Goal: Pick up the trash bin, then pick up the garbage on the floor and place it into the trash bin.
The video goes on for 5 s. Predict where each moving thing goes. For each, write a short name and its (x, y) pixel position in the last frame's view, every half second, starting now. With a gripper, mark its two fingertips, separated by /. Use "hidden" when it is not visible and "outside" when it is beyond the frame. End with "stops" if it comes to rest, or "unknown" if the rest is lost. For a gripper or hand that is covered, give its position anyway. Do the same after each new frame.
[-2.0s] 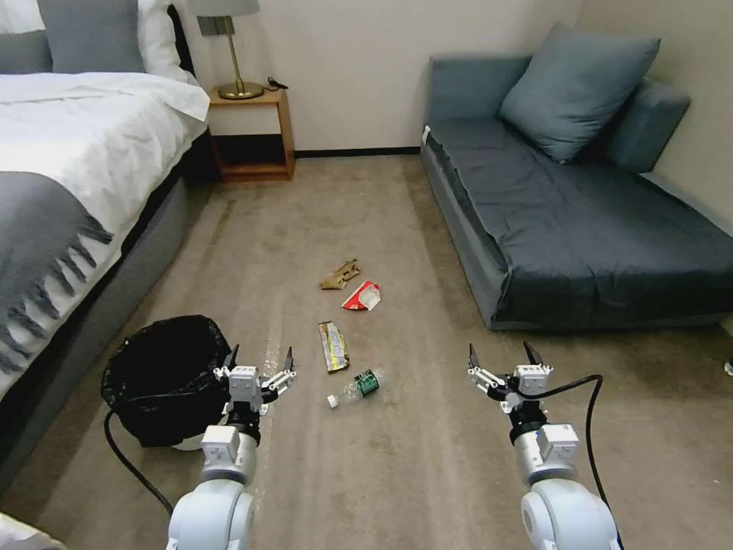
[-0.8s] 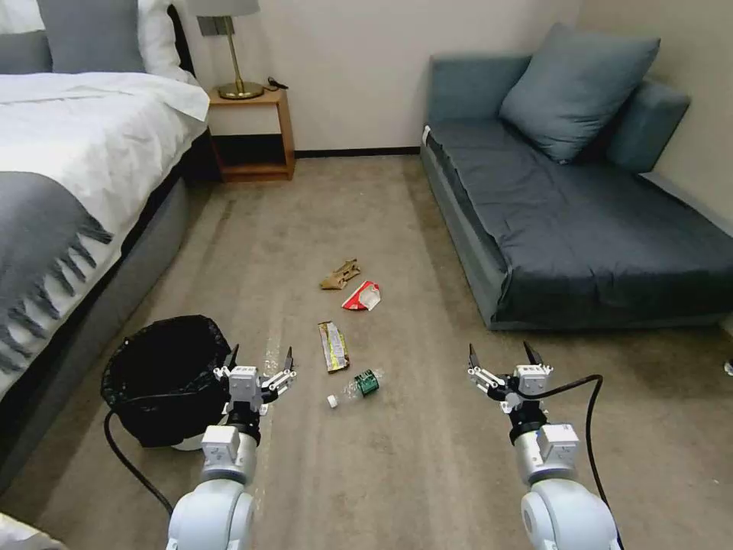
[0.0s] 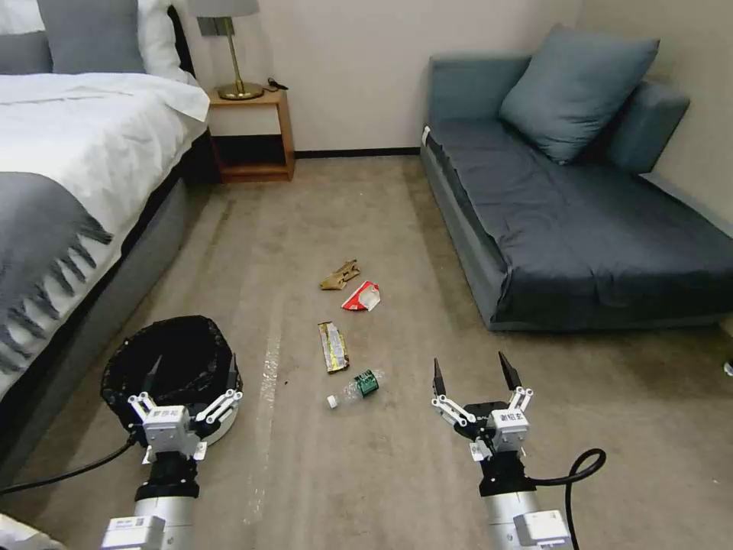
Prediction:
trash bin with black liner: (172, 383) (172, 383) (172, 383) (172, 383) (172, 383) (172, 383) (172, 383) (172, 383) (175, 383) (183, 390) (188, 401)
robot's left gripper: (164, 359)/(234, 357) (157, 352)/(221, 349) (120, 352)/(176, 349) (88, 355)/(142, 349) (53, 348)/(109, 341) (89, 352)/(138, 346) (103, 359)/(149, 352) (119, 366)/(150, 361) (129, 367)/(135, 365) (132, 372)/(135, 372) (145, 381)/(147, 381)
robot's right gripper: (501, 356)/(437, 363) (503, 359)/(440, 364) (508, 362)/(445, 366) (512, 365)/(450, 369) stops

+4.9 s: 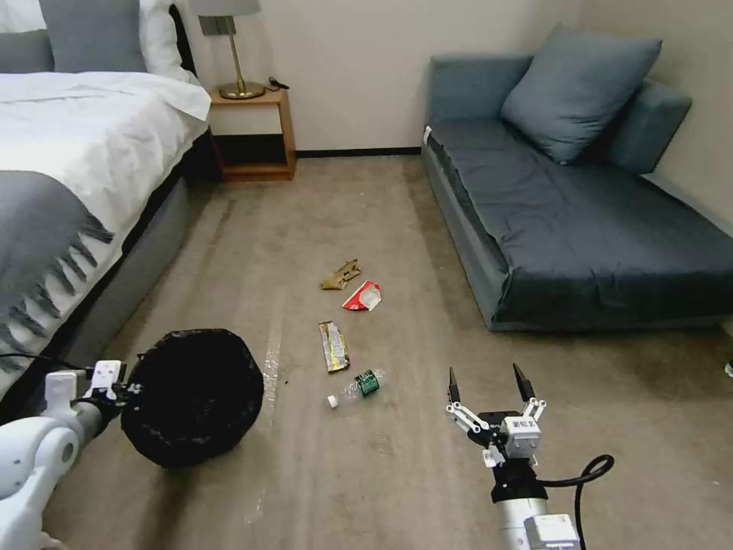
trash bin with black liner: (192, 398) (168, 417) (173, 435) (166, 440) (160, 444) (158, 446) (155, 461) (158, 476) (155, 479) (155, 474) (153, 469)
clear plastic bottle with green label: (357, 388) (357, 388) (357, 388) (356, 408) (355, 429) (354, 458) (355, 479) (355, 479) (355, 479) (351, 478) (354, 431)
yellow and silver wrapper: (333, 346) (333, 346) (333, 346) (331, 362) (329, 379) (327, 402) (326, 418) stops
red and white wrapper: (363, 297) (363, 297) (363, 297) (363, 309) (362, 321) (361, 338) (361, 349) stops
crumpled brown wrapper: (340, 275) (340, 275) (340, 275) (339, 285) (337, 296) (336, 311) (335, 321) stops
robot's left gripper: (145, 382)/(147, 382) (109, 399)/(111, 399) (111, 412)/(112, 412) (93, 425)/(95, 425) (94, 425)/(96, 424) (96, 426)/(98, 426) (93, 444)/(94, 444) (97, 460)/(99, 460) (91, 462)/(93, 462) (94, 456)/(96, 456) (91, 453)/(93, 453)
robot's right gripper: (515, 368)/(453, 371) (512, 373)/(451, 375) (507, 372)/(448, 375) (500, 379)/(442, 384) (495, 383)/(437, 390) (483, 388)/(427, 398) (411, 408)/(382, 452) (380, 437)/(375, 488) (369, 446)/(373, 490) (367, 462)/(369, 482) (374, 442)/(373, 454)

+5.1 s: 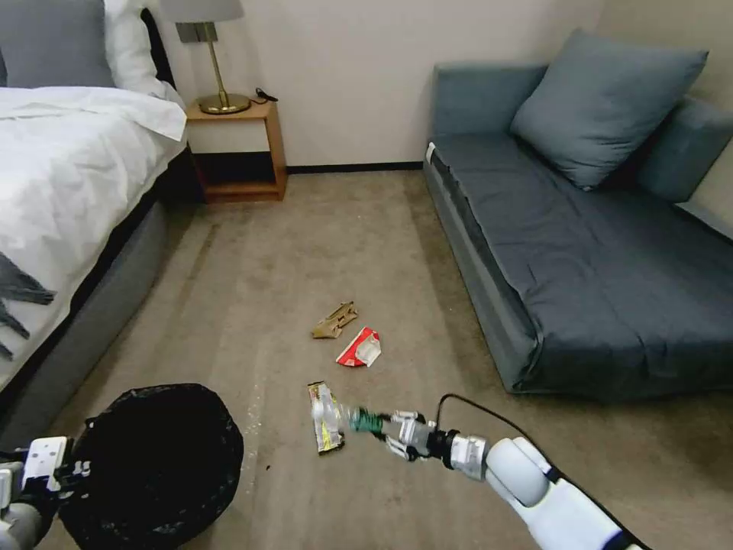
trash bin with black liner: (152, 467) (164, 465) (168, 458) (172, 459) (171, 455) (163, 452) (153, 447) (143, 441) (139, 437) (140, 434) (150, 429)
clear plastic bottle with green label: (355, 419) (254, 374) (167, 421) (163, 427) (180, 452) (175, 459) (166, 454) (158, 447) (155, 442) (157, 438) (169, 432)
yellow and silver wrapper: (326, 417) (326, 417) (326, 417) (326, 417) (326, 417) (326, 417) (325, 436) (323, 460) (321, 478) (321, 493) (321, 493)
red and white wrapper: (361, 348) (361, 348) (361, 348) (361, 348) (361, 348) (361, 348) (360, 362) (360, 379) (360, 392) (360, 402) (360, 402)
crumpled brown wrapper: (336, 321) (336, 321) (336, 321) (336, 321) (336, 321) (336, 321) (334, 332) (333, 347) (332, 358) (331, 367) (331, 367)
robot's left gripper: (91, 451)/(93, 451) (103, 446)/(105, 446) (110, 437)/(111, 437) (116, 435)/(117, 435) (113, 433)/(115, 433) (99, 432)/(101, 432) (95, 433)/(97, 432) (74, 426)/(76, 426) (71, 421)/(73, 421) (74, 415)/(76, 414) (86, 409)/(88, 409)
robot's right gripper: (373, 422)/(371, 434) (278, 382)/(269, 395) (199, 420)/(190, 436) (199, 413)/(176, 457) (238, 388)/(204, 451) (376, 378)/(339, 422) (389, 378)/(347, 417) (384, 381)/(344, 422) (372, 404)/(337, 449) (358, 434)/(328, 473) (357, 459)/(327, 495)

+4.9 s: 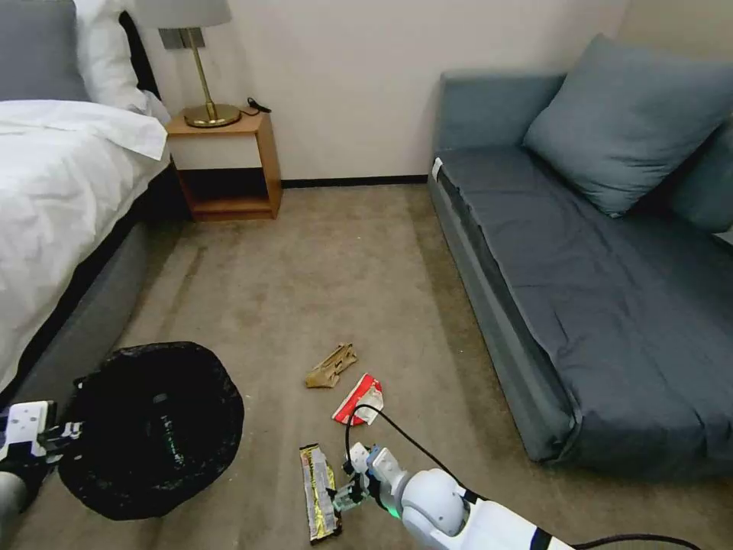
yellow and silver wrapper: (321, 493) (321, 493) (321, 493) (324, 490) (325, 449) (294, 382) (207, 364) (151, 381) (164, 408) (160, 467) (162, 466)
robot's left gripper: (85, 409)/(87, 409) (82, 409)/(84, 409) (81, 408)/(83, 408) (82, 408)/(84, 408) (84, 413)/(85, 412) (87, 418)/(89, 417) (95, 422)/(97, 421) (98, 419)/(99, 419) stops
robot's right gripper: (357, 450)/(327, 487) (348, 464)/(317, 496) (337, 467)/(311, 493) (328, 480)/(320, 489) (329, 460)/(329, 461) (317, 387)/(316, 388) (188, 346)/(188, 347) (158, 371)/(148, 383) (200, 364)/(164, 405) (252, 351)/(205, 399) (377, 348)/(334, 381)

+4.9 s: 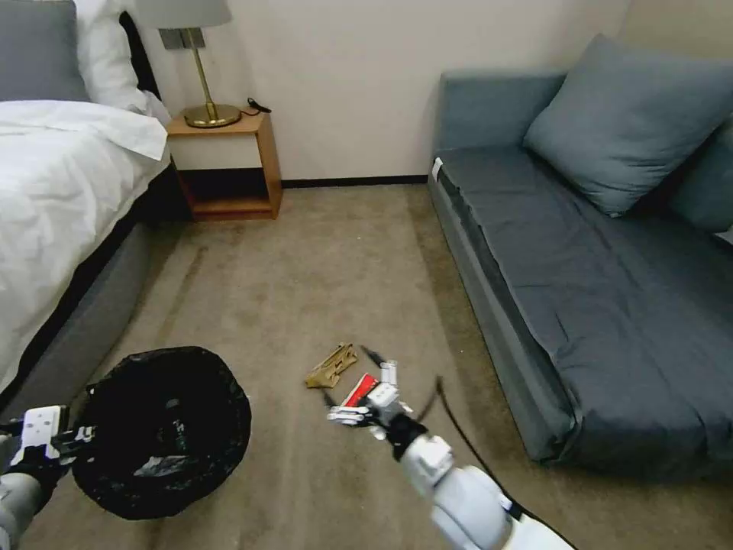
trash bin with black liner: (161, 432) (160, 434) (155, 436) (150, 438) (145, 440) (144, 443) (144, 447) stops
clear plastic bottle with green label: (180, 435) (179, 437) (173, 439) (167, 441) (162, 443) (161, 446) (159, 449) stops
yellow and silver wrapper: (163, 465) (161, 469) (157, 470) (152, 471) (148, 473) (147, 477) (147, 481) stops
red and white wrapper: (360, 402) (360, 402) (359, 417) (359, 432) (358, 445) (358, 452) (358, 459) (357, 463) (356, 463) (353, 460) (341, 432)
crumpled brown wrapper: (331, 367) (331, 367) (330, 379) (329, 392) (327, 403) (327, 409) (326, 415) stops
robot's left gripper: (98, 415)/(100, 415) (97, 417)/(99, 417) (90, 422)/(92, 422) (79, 423)/(81, 423) (79, 424)/(81, 424) (79, 422)/(81, 422) (80, 431)/(81, 431) (76, 434)/(77, 434) stops
robot's right gripper: (360, 348)/(317, 384) (415, 359)/(370, 387) (409, 366)/(365, 395) (399, 371)/(357, 403) (381, 390)/(342, 426) (381, 403)/(347, 443) (374, 412)/(365, 460) (371, 424)/(371, 470) (369, 441)/(371, 463) (370, 454)/(370, 454) (369, 434)/(369, 434)

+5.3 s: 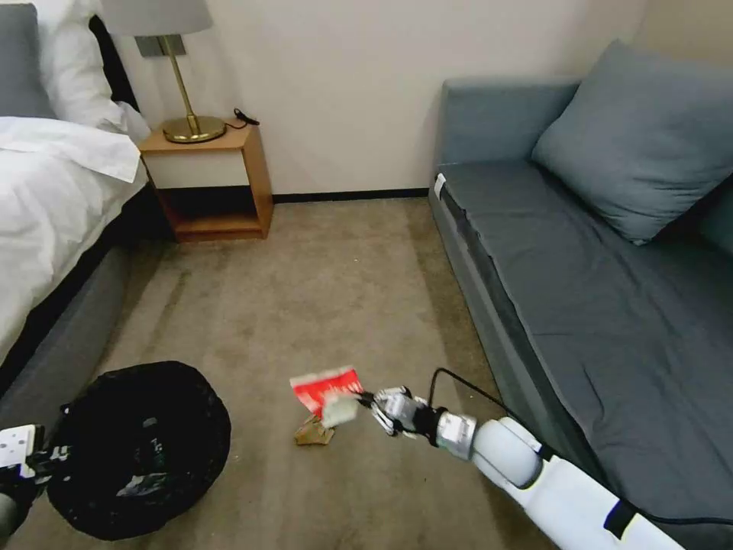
yellow and silver wrapper: (144, 485) (147, 487) (150, 486) (149, 485) (135, 485) (128, 484) (129, 484) (126, 479) (123, 478) (129, 476) (139, 476)
red and white wrapper: (328, 394) (208, 379) (137, 408) (173, 417) (167, 438) (162, 443) (164, 442) (160, 439) (158, 435) (164, 433) (173, 434)
crumpled brown wrapper: (325, 418) (325, 418) (325, 418) (325, 418) (325, 418) (325, 418) (325, 418) (325, 437) (323, 464) (321, 492) (321, 492)
robot's left gripper: (73, 435)/(74, 435) (77, 435)/(79, 435) (79, 436)/(81, 435) (78, 435)/(80, 435) (77, 434)/(79, 434) (71, 434)/(72, 433) (73, 434)/(75, 434) (69, 430)/(71, 430) (65, 428)/(67, 427) (73, 420)/(75, 420) (83, 424)/(84, 423)
robot's right gripper: (355, 395)/(355, 396) (245, 363)/(245, 364) (184, 401)/(184, 401) (181, 400)/(176, 412) (202, 381)/(184, 428) (312, 357)/(282, 408) (365, 364)/(336, 412) (354, 384)/(328, 434) (353, 406)/(333, 455) (351, 431)/(344, 481) (338, 446)/(346, 495)

